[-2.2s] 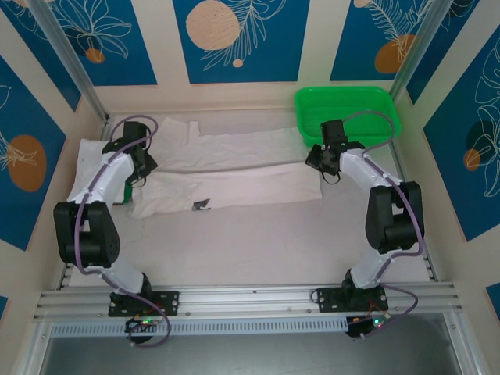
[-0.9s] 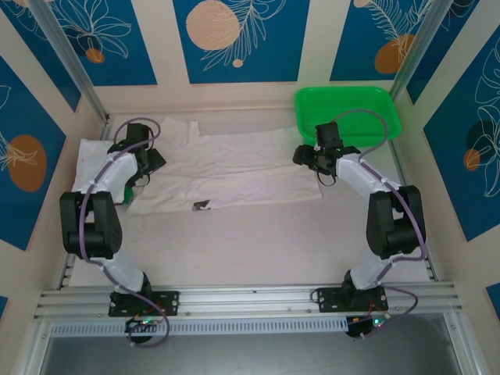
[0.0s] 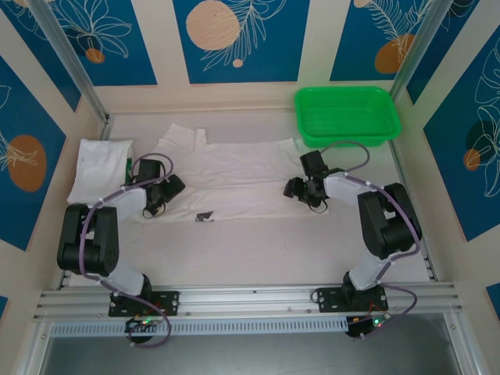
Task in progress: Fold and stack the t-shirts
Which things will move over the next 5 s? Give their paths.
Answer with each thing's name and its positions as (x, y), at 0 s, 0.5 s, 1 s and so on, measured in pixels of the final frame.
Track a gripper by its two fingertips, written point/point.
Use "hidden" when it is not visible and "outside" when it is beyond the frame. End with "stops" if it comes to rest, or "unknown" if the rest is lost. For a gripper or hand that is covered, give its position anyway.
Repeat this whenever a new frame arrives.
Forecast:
white t-shirt with dark print: (231, 178) (241, 194) (238, 197) (234, 201) stops
robot's left gripper: (161, 204)/(180, 188) (170, 214)/(188, 197) (161, 225)/(183, 208) (146, 240)/(165, 220) (145, 224)/(167, 205) (158, 174)/(174, 162) (167, 163)/(173, 158) (162, 168)/(168, 164) (160, 169)/(167, 163) (163, 167)/(163, 167) (159, 174)/(159, 174)
robot's right gripper: (290, 193)/(305, 199) (304, 218)/(320, 226) (289, 201)/(305, 207) (293, 203)/(310, 209) (299, 204)/(316, 211) (292, 196)/(309, 201) (293, 193)/(310, 198) (296, 199)/(313, 204) (296, 199)/(314, 204) (299, 196)/(316, 202) (317, 169)/(329, 175)

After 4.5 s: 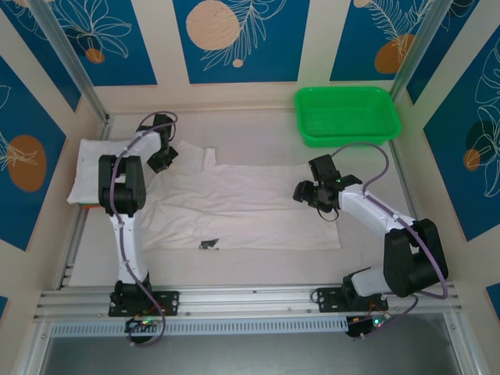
robot's left gripper: (163, 167)/(163, 167) (159, 174)/(159, 174) (160, 172)/(160, 172) (160, 173)/(160, 173) (161, 174)/(161, 174) (158, 172)/(158, 172) (156, 185)/(156, 185) stops
robot's right gripper: (300, 196)/(317, 202) (317, 169)/(328, 175) (314, 163)/(322, 167) (315, 162)/(324, 167) (321, 165)/(322, 166) (321, 163)/(322, 163) (321, 180)/(330, 185) (318, 176)/(327, 182) (317, 193)/(324, 198) stops

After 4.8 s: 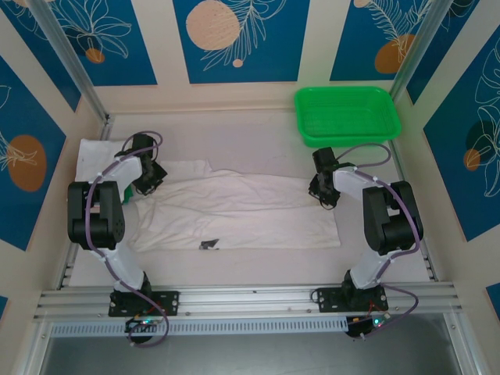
white t-shirt with dark print: (233, 209) (233, 209) (233, 209) (233, 210) (234, 210) (235, 211) (235, 214) (235, 220) (235, 225) stops
robot's left gripper: (156, 185)/(156, 184) (156, 184)/(156, 184) (156, 184)/(156, 184) (157, 184)/(157, 184) (157, 184)/(157, 184) (151, 176)/(151, 175) (146, 178)/(146, 178) (144, 195)/(144, 195) (139, 207)/(139, 207) (138, 223)/(138, 223) (139, 234)/(139, 234)
robot's right gripper: (317, 195)/(323, 198) (321, 192)/(322, 193) (320, 190)/(323, 192) (321, 188)/(324, 190) (323, 185)/(323, 186) (332, 176)/(332, 176) (335, 177)/(336, 178) (341, 194)/(341, 194) (344, 212)/(344, 212) (339, 227)/(339, 227) (337, 231)/(337, 231)

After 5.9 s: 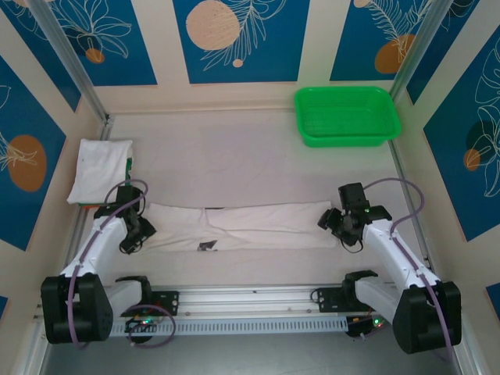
white t-shirt with dark print: (236, 227) (236, 226) (247, 216) (251, 203) (248, 199) (247, 200) (246, 200) (251, 196) (267, 184) stops
robot's left gripper: (134, 245)/(147, 235) (154, 235)/(167, 225) (174, 197)/(182, 191) (191, 152)/(202, 147) (194, 145)/(207, 140) (176, 139)/(201, 130) (162, 192)/(187, 183) (167, 190)/(192, 180) (182, 186)/(206, 178) (221, 173)/(241, 170) (257, 180)/(263, 180)
robot's right gripper: (324, 225)/(340, 235) (285, 204)/(299, 208) (294, 207)/(306, 211) (288, 214)/(301, 218) (270, 217)/(284, 220) (245, 155)/(259, 156) (224, 155)/(233, 156) (237, 150)/(238, 150) (272, 141)/(272, 141) (265, 129)/(280, 134) (293, 157)/(307, 163)

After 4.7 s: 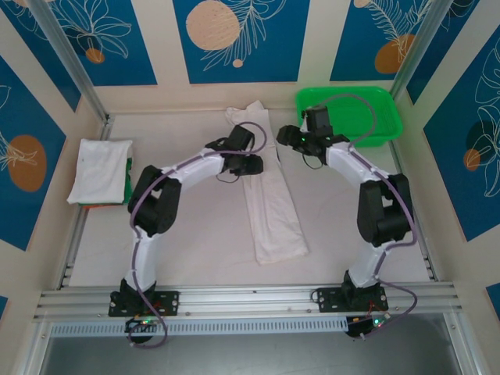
white t-shirt with dark print: (268, 184) (265, 184) (252, 184) (252, 184) (252, 184) (253, 185) (254, 188) (255, 185) (254, 176) (253, 167) (252, 162)
robot's left gripper: (249, 170)/(259, 169) (251, 181)/(257, 180) (237, 182)/(251, 178) (192, 181)/(214, 171) (191, 187)/(213, 178) (191, 187)/(213, 178) (193, 187)/(214, 177) stops
robot's right gripper: (281, 136)/(295, 142) (295, 169)/(310, 174) (276, 188)/(294, 179) (253, 258)/(253, 235) (254, 263)/(253, 246) (253, 259)/(252, 255) (259, 259)/(259, 258) (258, 254)/(258, 253) (254, 217)/(254, 216) (251, 185)/(251, 184) (248, 175)/(248, 174)

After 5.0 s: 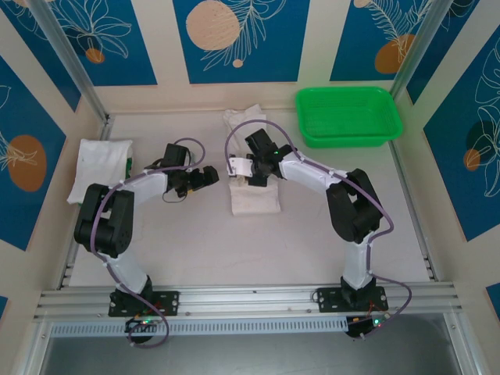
white t-shirt with dark print: (252, 162) (252, 160) (252, 160) (252, 160) (252, 160) (251, 162) (250, 163) (251, 171) (251, 183) (252, 195) (252, 195)
robot's left gripper: (195, 188)/(216, 179) (195, 188)/(216, 179) (195, 188)/(216, 179) (195, 190)/(216, 181) (197, 191)/(217, 181) (235, 182)/(245, 179) (242, 181)/(249, 179) (244, 215)/(252, 212) (217, 202)/(233, 195) (197, 197)/(216, 187) (200, 199)/(219, 189)
robot's right gripper: (248, 175)/(248, 174) (247, 168)/(247, 167) (248, 171)/(248, 170) (249, 170)/(249, 169) (248, 172)/(251, 158) (260, 165)/(271, 158) (262, 178)/(266, 177) (264, 212)/(270, 210) (264, 216)/(274, 202) (260, 260)/(258, 246) (259, 257)/(257, 245)

